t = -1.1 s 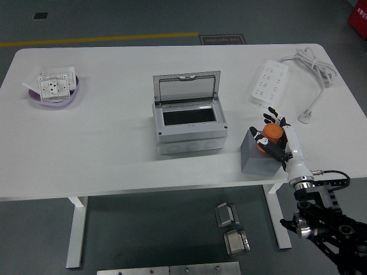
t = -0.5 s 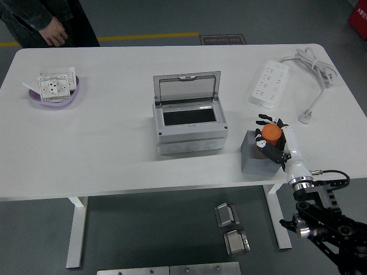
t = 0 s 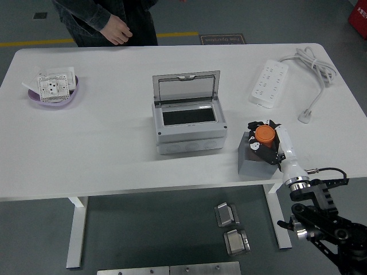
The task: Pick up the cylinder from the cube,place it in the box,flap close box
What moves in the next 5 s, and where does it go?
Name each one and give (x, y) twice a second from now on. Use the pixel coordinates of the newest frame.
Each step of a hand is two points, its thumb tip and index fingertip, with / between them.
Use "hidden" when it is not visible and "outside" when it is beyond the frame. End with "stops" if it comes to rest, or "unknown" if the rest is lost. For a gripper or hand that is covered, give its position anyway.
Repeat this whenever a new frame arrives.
orange cylinder: (264, 139) (262, 135) (264, 112) (225, 94) (204, 100) (195, 103) (191, 106) (192, 108) (189, 116) stops
black and white robot hand: (251, 133)/(249, 124) (249, 129)/(245, 123) (251, 107)/(247, 102) (209, 95)/(204, 87) (190, 104)/(185, 96) (183, 111)/(176, 102) (179, 115)/(171, 100) (180, 113)/(170, 84) (190, 116)/(177, 77) (179, 76)/(174, 34) (177, 80)/(176, 48)
human hand on the left: (132, 35)/(127, 41) (130, 60)/(127, 73) (142, 59)/(128, 71) (136, 60)/(128, 74) stops
human hand on the right: outside (188, 40)/(190, 43) (186, 57)/(187, 65) (182, 78)/(189, 92) (184, 77)/(190, 91) (185, 75)/(191, 88) (185, 74)/(192, 87) stops

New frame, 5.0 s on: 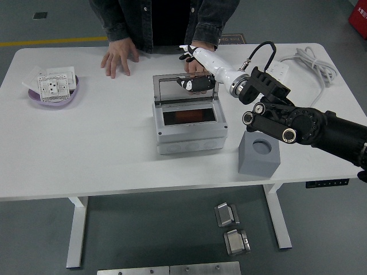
transparent hinged box lid: (186, 88) (186, 88) (187, 94) (188, 98) (188, 104) (189, 110) stops
black and white robot hand: (177, 80)/(176, 48) (176, 94)/(178, 62) (176, 112)/(173, 78) (179, 123)/(173, 90) (185, 128)/(182, 95) (191, 127)/(192, 94) (210, 109)/(215, 78) (276, 84)/(288, 61) (342, 69)/(350, 58) (364, 66)/(366, 60) (363, 70)/(366, 64)
human hand on the left: (138, 61)/(129, 75) (138, 61)/(129, 75) (138, 61)/(129, 75) (137, 61)/(128, 74) (112, 44)/(103, 54) (71, 32)/(64, 39) outside outside outside outside outside
human hand on the right: (186, 72)/(192, 86) (186, 72)/(192, 86) (186, 72)/(192, 85) (186, 72)/(191, 86) (182, 73)/(190, 91) (114, 69)/(117, 81) (19, 60)/(9, 62) outside outside outside outside

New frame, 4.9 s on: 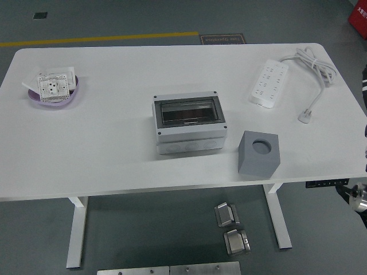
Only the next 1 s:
black and white robot hand: (365, 69)/(366, 64) (358, 73)/(366, 64) (356, 74)/(365, 64)

